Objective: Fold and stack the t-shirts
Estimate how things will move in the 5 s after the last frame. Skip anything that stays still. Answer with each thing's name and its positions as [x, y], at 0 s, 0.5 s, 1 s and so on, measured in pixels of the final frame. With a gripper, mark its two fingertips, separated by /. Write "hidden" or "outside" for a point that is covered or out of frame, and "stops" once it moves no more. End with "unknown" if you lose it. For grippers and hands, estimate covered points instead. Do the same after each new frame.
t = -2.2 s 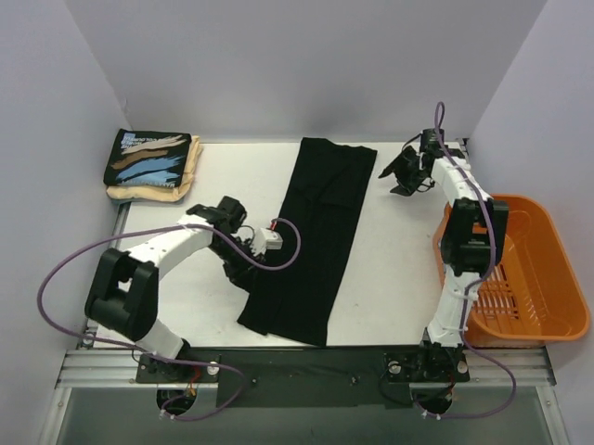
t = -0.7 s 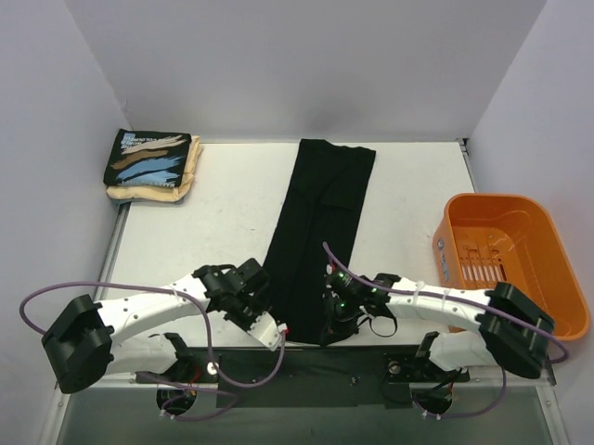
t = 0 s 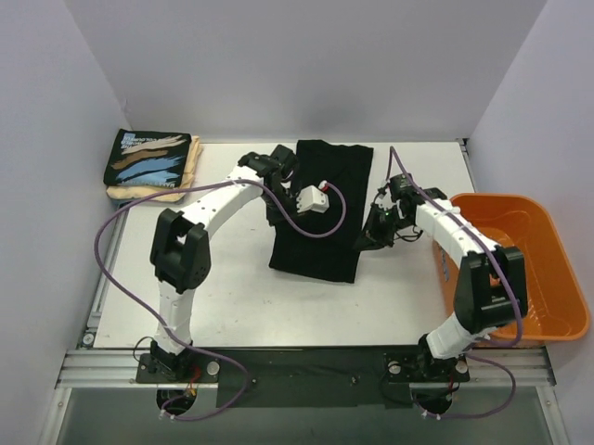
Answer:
plain black t-shirt: [324, 211] [324, 207] [325, 206] [326, 206] [326, 206] [325, 205] [324, 207] [328, 209] [331, 209] [326, 222] [321, 256]
robot's left gripper: [286, 230]/[286, 230] [290, 209]/[290, 209] [292, 207]/[294, 212] [289, 194]/[289, 194] [292, 210]/[293, 211] [287, 214]/[289, 229] [287, 253]/[285, 270] [293, 254]/[289, 271] [290, 259]/[290, 259] [280, 273]/[280, 273] [265, 298]/[265, 298]
robot's right gripper: [353, 248]/[356, 249] [355, 226]/[357, 228] [357, 224]/[366, 230] [361, 211]/[363, 212] [361, 229]/[363, 230] [355, 250]/[368, 255] [354, 269]/[356, 270] [357, 270]/[369, 277] [355, 275]/[357, 277] [358, 284]/[360, 286] [356, 321]/[359, 321]

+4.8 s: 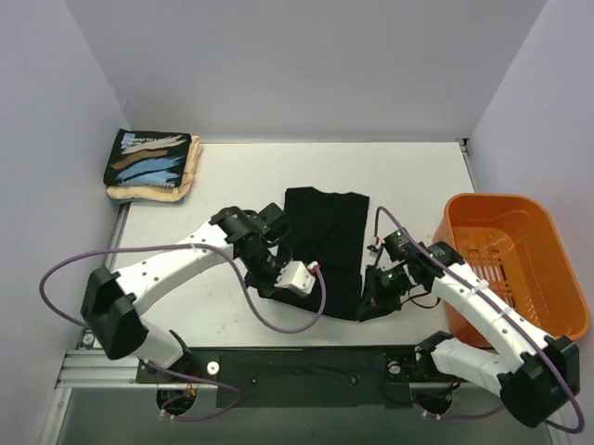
plain black t-shirt: [320, 254] [321, 258] [328, 252] [338, 237] [342, 226] [342, 225] [342, 224] [343, 223] [330, 220] [261, 184] [200, 156]
robot's left gripper: [271, 295]/[271, 295] [271, 243]/[271, 243] [304, 206]/[304, 206] [312, 197]/[312, 197] [320, 177]/[326, 189] [297, 170]/[309, 178] [296, 214]/[314, 216] [318, 221]/[329, 220] [315, 222]/[315, 222] [231, 171]/[231, 171] [184, 125]/[184, 125]
robot's right gripper: [356, 318]/[359, 319] [360, 270]/[362, 271] [379, 234]/[382, 235] [384, 219]/[386, 221] [386, 209]/[390, 212] [381, 189]/[399, 199] [372, 235]/[385, 242] [372, 231]/[380, 235] [369, 221]/[386, 231] [379, 206]/[399, 215] [377, 216]/[398, 224]

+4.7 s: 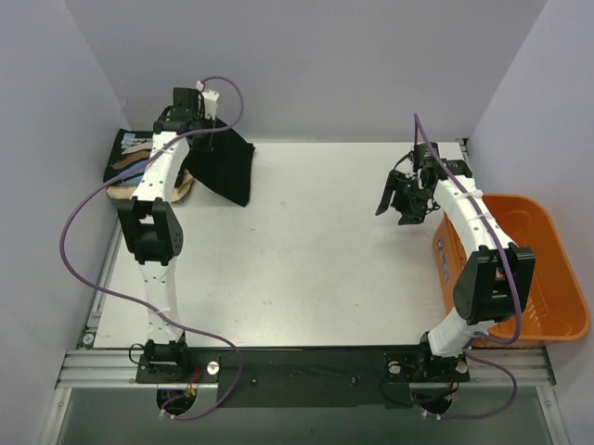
plain black t-shirt: [220, 162] [182, 150] [167, 147] [152, 148] [145, 150] stops
robot's left gripper: [207, 146]/[207, 146] [165, 132]/[165, 132] [136, 134]/[136, 134] [115, 138]/[115, 138] [94, 135]/[120, 146] [131, 129]/[132, 130] [101, 145]/[102, 145] [111, 151]/[113, 152] [131, 121]/[158, 131] [189, 244]/[214, 249] [178, 247]/[206, 251]
robot's right gripper: [378, 214]/[398, 222] [378, 217]/[399, 225] [379, 220]/[400, 227] [380, 220]/[401, 227] [377, 217]/[398, 224] [373, 217]/[394, 223] [372, 218]/[393, 224] [371, 217]/[393, 222] [380, 227]/[404, 231] [380, 246]/[403, 249] [380, 238]/[403, 239]

